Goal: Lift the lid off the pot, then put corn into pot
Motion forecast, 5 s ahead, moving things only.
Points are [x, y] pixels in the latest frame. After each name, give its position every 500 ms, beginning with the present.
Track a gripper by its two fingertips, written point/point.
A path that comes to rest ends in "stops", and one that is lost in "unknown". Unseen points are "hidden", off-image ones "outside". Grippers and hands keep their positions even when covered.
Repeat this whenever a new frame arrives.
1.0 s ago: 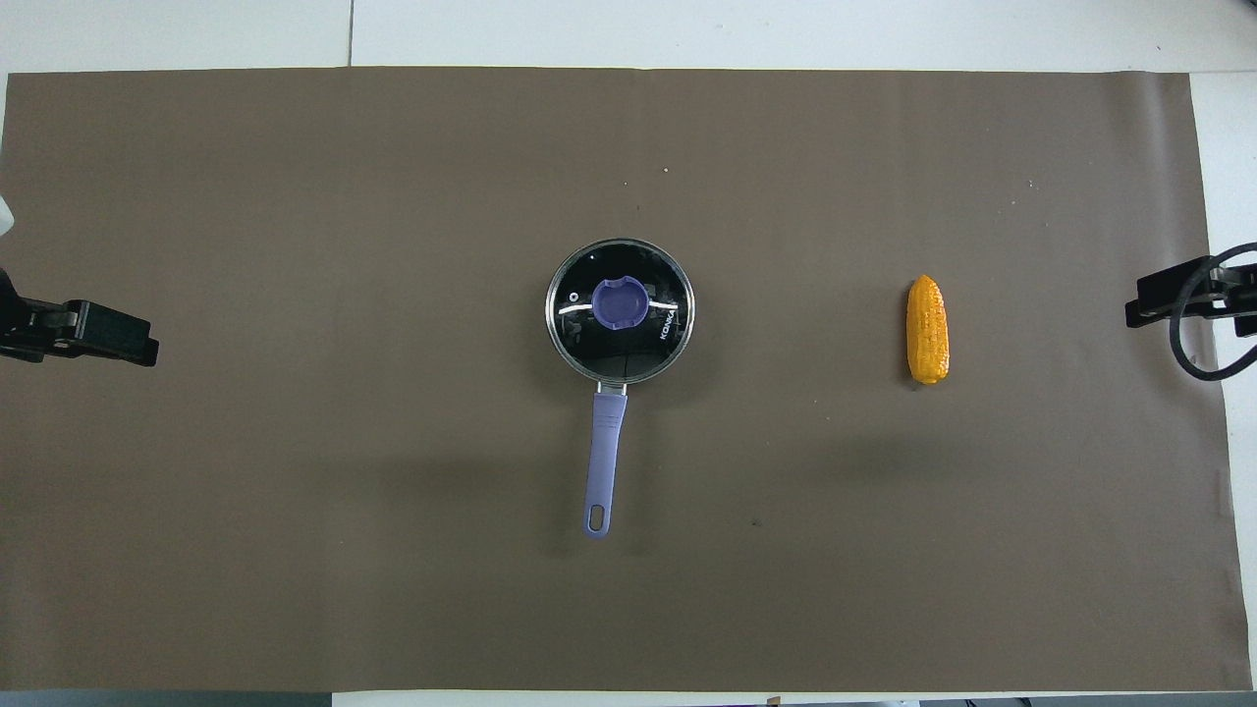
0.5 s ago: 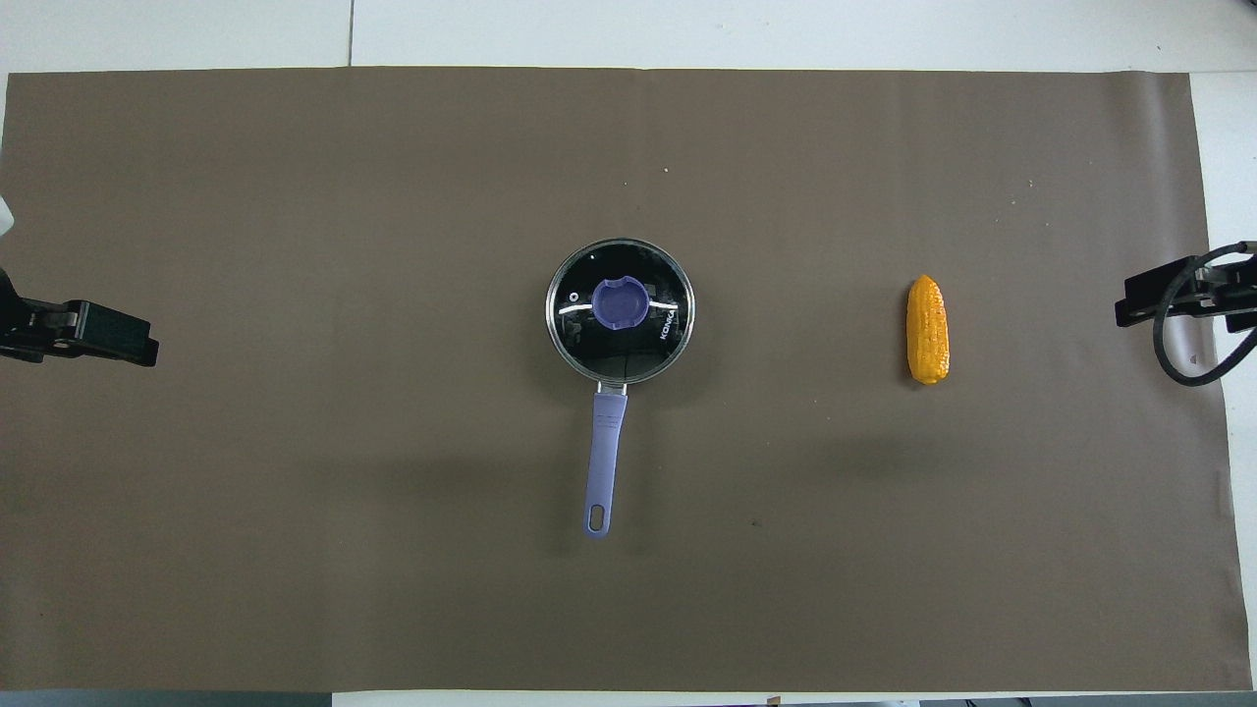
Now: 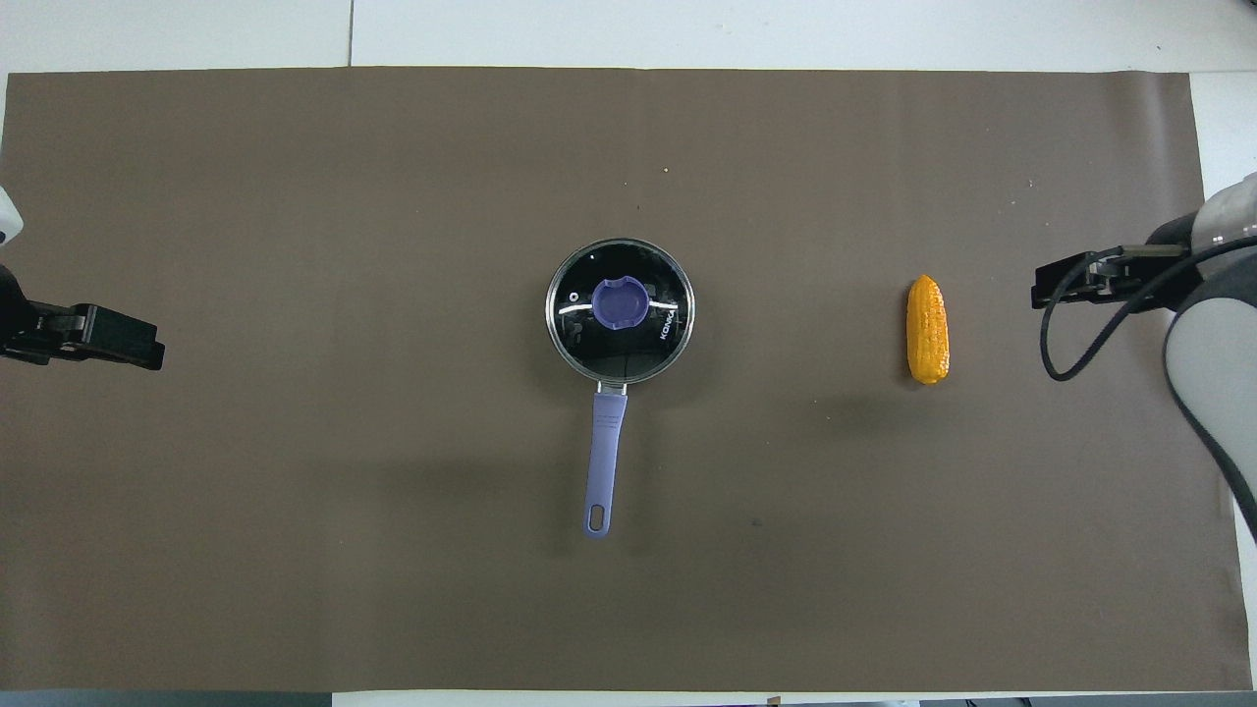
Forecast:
glass lid with purple knob: [621, 310] [621, 310] [621, 310] [621, 310] [621, 310] [621, 310] [621, 310] [507, 296] [287, 267] [178, 307] [206, 332]
yellow corn cob: [927, 330] [927, 330] [927, 330] [927, 330] [929, 319] [941, 293] [914, 285] [872, 272] [791, 248] [649, 286] [622, 309]
robot's left gripper: [148, 354]/[41, 351] [361, 321]/[258, 331] [605, 285]/[520, 301] [646, 285]/[569, 299] [652, 283]/[576, 297] [655, 291]/[578, 302] [644, 296]/[591, 303] [632, 289]/[577, 297] [330, 237]/[264, 242] [158, 299]/[105, 295] [217, 326]/[169, 321]
robot's right gripper: [1136, 302]/[1043, 298] [978, 321]/[906, 321] [963, 345]/[900, 345] [948, 355]/[903, 355] [943, 347]/[912, 348] [959, 317]/[926, 319] [931, 315]/[897, 316] [930, 315]/[896, 316] [836, 282]/[800, 279] [665, 300]/[631, 297] [637, 328]/[605, 325]

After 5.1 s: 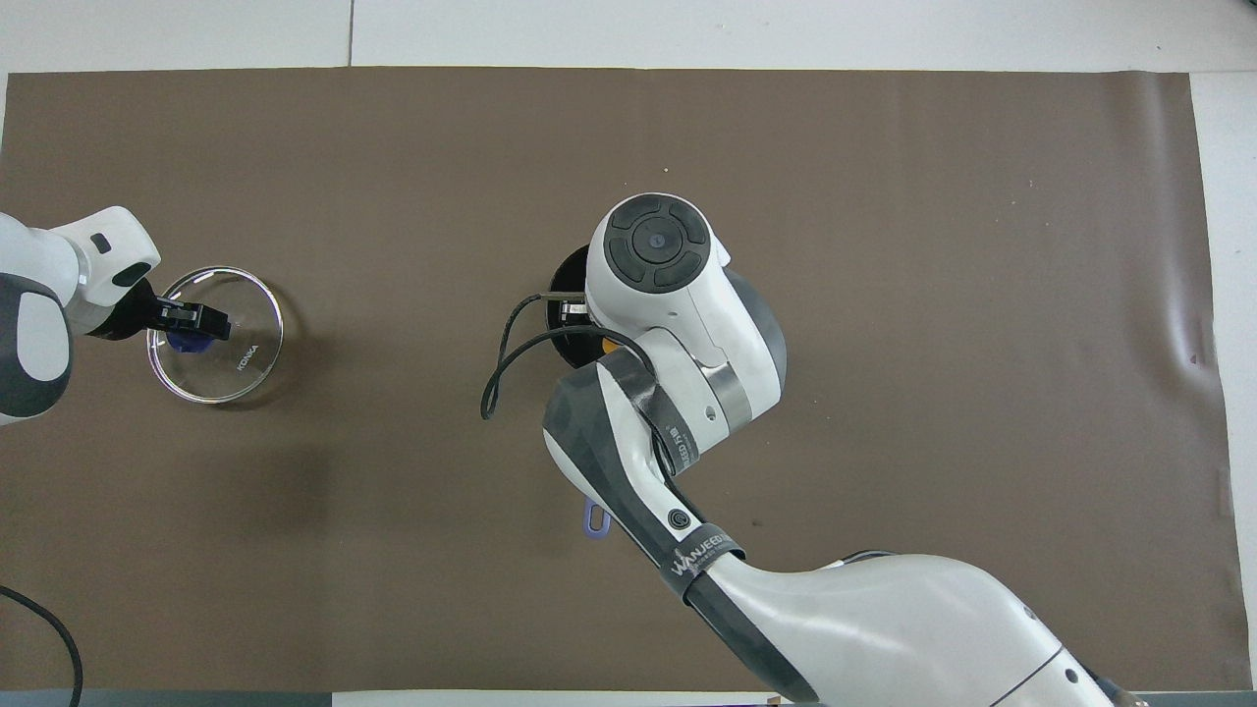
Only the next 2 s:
robot's left gripper: [220, 328]/[172, 323] [232, 328]/[184, 329] [237, 322]/[167, 324] [209, 268]/[127, 274] [133, 325]/[32, 331]
robot's right gripper: [637, 332]/[605, 329] [714, 304]/[639, 293] [1066, 272]/[967, 262] [1233, 322]/[1122, 323] [1233, 315]/[1122, 317]

